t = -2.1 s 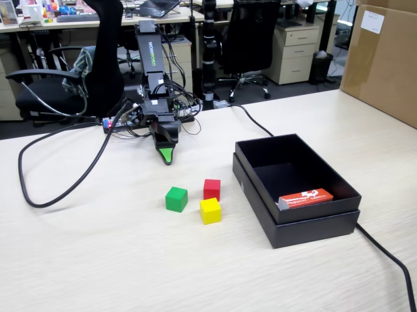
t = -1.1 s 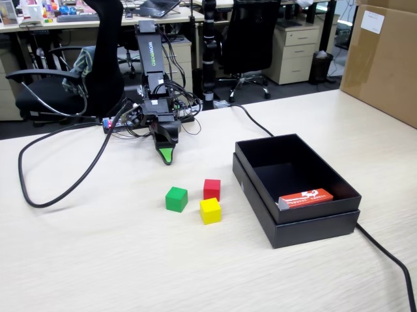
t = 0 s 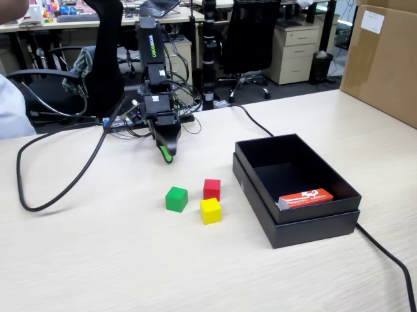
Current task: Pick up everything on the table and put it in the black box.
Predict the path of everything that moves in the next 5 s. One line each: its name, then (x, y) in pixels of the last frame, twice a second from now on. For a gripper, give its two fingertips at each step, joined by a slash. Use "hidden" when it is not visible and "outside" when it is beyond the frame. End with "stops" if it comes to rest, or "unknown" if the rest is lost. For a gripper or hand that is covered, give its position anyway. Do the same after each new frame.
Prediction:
green cube: (177, 200) (177, 200) (177, 200) (177, 196) (192, 169) (237, 142) (273, 162) (274, 169) (276, 174) stops
robot gripper: (169, 163)/(173, 155) (171, 177)/(174, 180) (173, 190)/(174, 205) (177, 195)/(179, 209) (191, 169)/(197, 181) (234, 139)/(246, 149) (258, 153)/(271, 163) (234, 148)/(246, 156) (213, 150)/(222, 158) (207, 176)/(211, 189) (210, 187)/(214, 201)

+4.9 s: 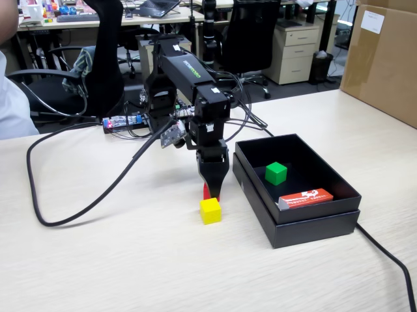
red cube: (212, 190) (212, 185) (230, 163) (263, 175) (277, 181) (279, 185) stops
yellow cube: (210, 211) (210, 211) (210, 211) (210, 211) (210, 211) (210, 211) (210, 210) (220, 191) (267, 129) (261, 149) (260, 171)
robot gripper: (210, 188)/(215, 202) (210, 184)/(212, 197) (226, 161)/(231, 173) (256, 172)/(269, 183) (253, 182)/(268, 194) (227, 191)/(242, 206) (206, 200)/(219, 216) (216, 191)/(224, 202) (261, 136)/(280, 135) (255, 147)/(270, 156) (250, 156)/(271, 165)

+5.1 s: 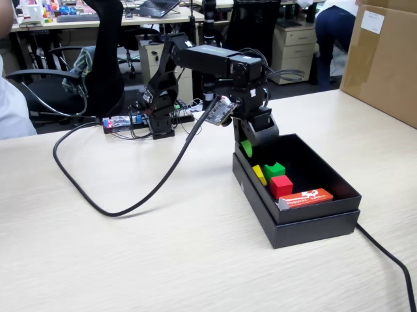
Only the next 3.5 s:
robot gripper: (250, 157)/(272, 166) (216, 149)/(228, 149) (182, 140)/(184, 133) (175, 157)/(177, 143) (175, 161)/(176, 156) (175, 163)/(175, 161) stops

